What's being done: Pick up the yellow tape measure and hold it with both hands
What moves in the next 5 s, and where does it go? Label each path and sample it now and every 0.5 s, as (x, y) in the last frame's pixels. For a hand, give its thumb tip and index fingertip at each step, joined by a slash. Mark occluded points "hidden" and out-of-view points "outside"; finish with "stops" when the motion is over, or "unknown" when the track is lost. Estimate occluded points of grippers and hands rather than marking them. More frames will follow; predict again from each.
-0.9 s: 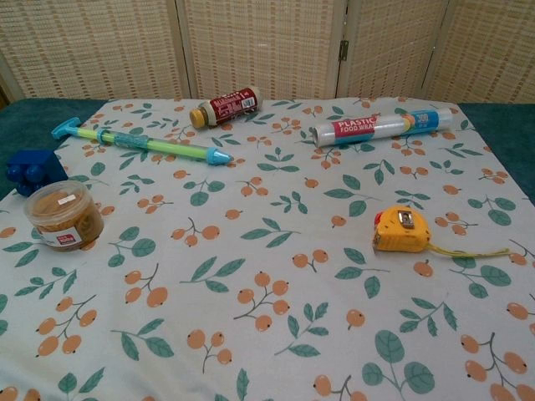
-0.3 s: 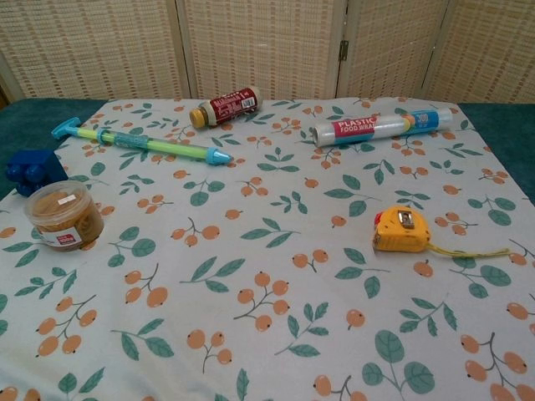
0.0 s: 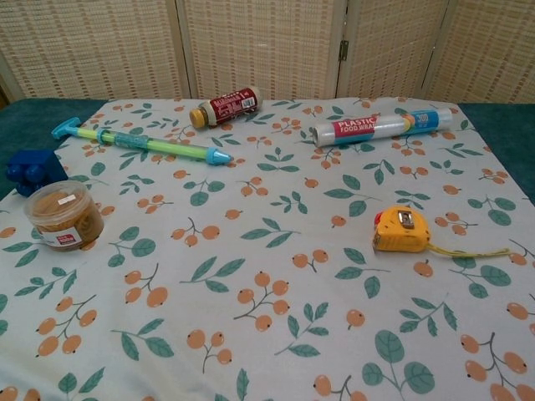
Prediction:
yellow tape measure: (401, 230) (401, 230) (401, 230) (401, 230) (402, 231) (376, 216) (299, 177) (227, 147) (200, 151) (196, 156) (197, 155)
left robot hand: outside outside outside outside outside outside (104, 131)/(126, 19) (147, 136)/(171, 25) (189, 144)/(212, 35) (191, 145)/(211, 43) (181, 143)/(199, 46)
right robot hand: outside outside (466, 229)/(425, 159) (425, 249)/(385, 192) (414, 255)/(379, 208) (385, 238)/(357, 193) (302, 198)/(289, 151) (225, 170)/(223, 120) (196, 173)/(196, 123) (192, 179)/(191, 129) (195, 178)/(194, 130)

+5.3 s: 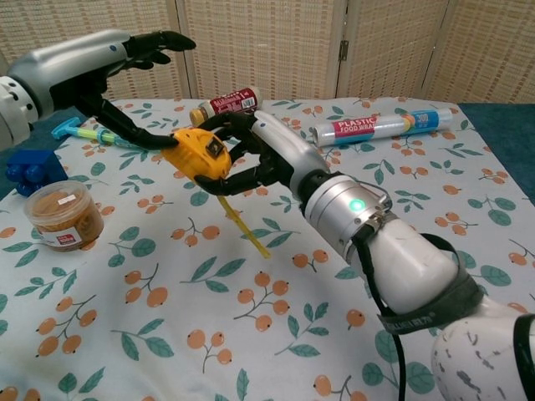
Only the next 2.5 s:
yellow tape measure: (198, 155) (199, 155) (201, 153) (202, 151) (209, 149) (216, 148)
left robot hand: (176, 143)/(194, 46) (170, 140)/(189, 51) (166, 130)/(186, 76) (165, 121)/(179, 105) (160, 114)/(163, 110) (152, 104)/(155, 101)
right robot hand: (196, 178)/(195, 130) (197, 177)/(196, 130) (199, 175)/(199, 129) (200, 172)/(201, 127) (206, 171)/(207, 126) (214, 170)/(213, 125)

